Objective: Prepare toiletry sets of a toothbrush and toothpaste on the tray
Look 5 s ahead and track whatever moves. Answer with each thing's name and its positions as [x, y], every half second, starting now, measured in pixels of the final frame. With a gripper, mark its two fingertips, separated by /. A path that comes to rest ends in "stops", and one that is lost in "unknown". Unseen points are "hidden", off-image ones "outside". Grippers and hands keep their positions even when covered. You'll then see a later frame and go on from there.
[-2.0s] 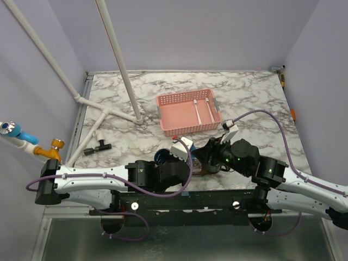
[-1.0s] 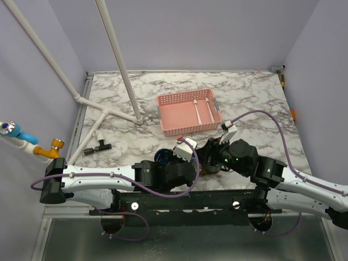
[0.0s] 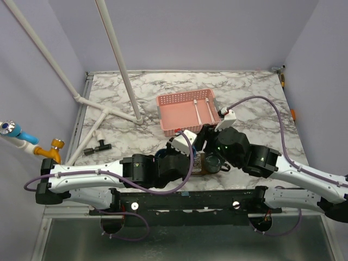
white toothbrush: [197, 112] [197, 112] [197, 112] [197, 112] [197, 112] [197, 112] [197, 112] [198, 107] [195, 94] [182, 106] [171, 115]
robot's left gripper: [181, 150]/[189, 155] [169, 140]/[177, 144] [150, 131]/[159, 134] [143, 133]/[151, 134] [142, 134]/[150, 135] [143, 133]/[150, 135] [143, 134]/[150, 135] [142, 134]/[149, 135] [146, 133]/[153, 135] [158, 136]/[164, 139] [168, 145]/[172, 149]
robot's right gripper: [191, 136]/[202, 135] [194, 118]/[206, 117] [197, 111]/[208, 111] [194, 113]/[203, 113] [193, 118]/[201, 118] [196, 120]/[201, 119] [199, 119]/[199, 119] [198, 111]/[198, 111] [197, 99]/[197, 99] [182, 111]/[182, 111] [170, 125]/[170, 125]

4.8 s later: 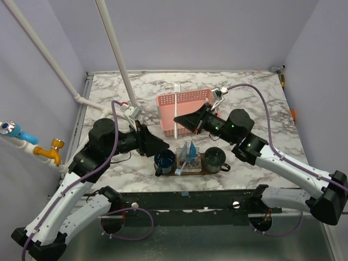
white toothbrush: [176, 110] [165, 121] [163, 125] [165, 125] [165, 132] [164, 143] [168, 157] [171, 164] [172, 167] [172, 168] [174, 168]
robot's left gripper: [164, 141]/[169, 144] [171, 148]/[173, 152] [171, 153]/[172, 156] [172, 154]/[172, 155] [170, 160]/[170, 161] [163, 172]/[163, 173] [163, 185]/[163, 186] [164, 192]/[164, 194] [164, 193]/[164, 195] [164, 194]/[164, 196] [165, 182]/[168, 192]
robot's right gripper: [175, 119]/[175, 119] [165, 131]/[165, 131] [163, 137]/[163, 137] [164, 137]/[164, 136] [166, 144]/[169, 139] [174, 152]/[179, 144] [178, 155]/[182, 145] [177, 158]/[180, 148] [176, 159]/[178, 153] [176, 157]/[176, 156] [177, 159]/[177, 158]

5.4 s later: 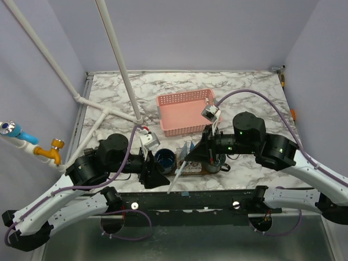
white toothbrush: [180, 171] [181, 163] [180, 161] [188, 160] [198, 159] [205, 160] [205, 159] [205, 159] [203, 158] [200, 157] [199, 157]
robot's left gripper: [166, 171]/[170, 182] [163, 165]/[169, 176] [161, 164]/[167, 175] [157, 162]/[164, 173] [153, 157]/[162, 166] [152, 156]/[161, 165] [151, 156]/[161, 164] stops
robot's right gripper: [186, 157]/[186, 156] [192, 147]/[193, 147] [173, 164]/[174, 163] [187, 152]/[188, 151] [200, 157]/[201, 156] [203, 156]/[204, 156] [207, 156]/[208, 156] [207, 156]/[208, 156] [207, 153]/[208, 153] [204, 152]/[205, 152] [202, 153]/[203, 153]

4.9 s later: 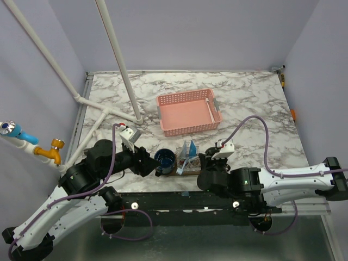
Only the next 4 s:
white toothbrush: [199, 157] [199, 157] [199, 160] [197, 165] stops
robot's left gripper: [151, 155]/[161, 162] [151, 155]/[161, 162] [151, 155]/[160, 162] [151, 155]/[160, 162] [151, 154]/[161, 162] [147, 140]/[159, 147] [137, 119]/[152, 124] [131, 117]/[146, 120] [132, 118]/[147, 121]
robot's right gripper: [202, 153]/[203, 153] [201, 153]/[204, 153] [201, 153]/[206, 153] [201, 153]/[209, 153] [200, 149]/[211, 148] [207, 130]/[218, 128] [216, 99]/[228, 100] [215, 98]/[231, 99] [214, 99]/[235, 100]

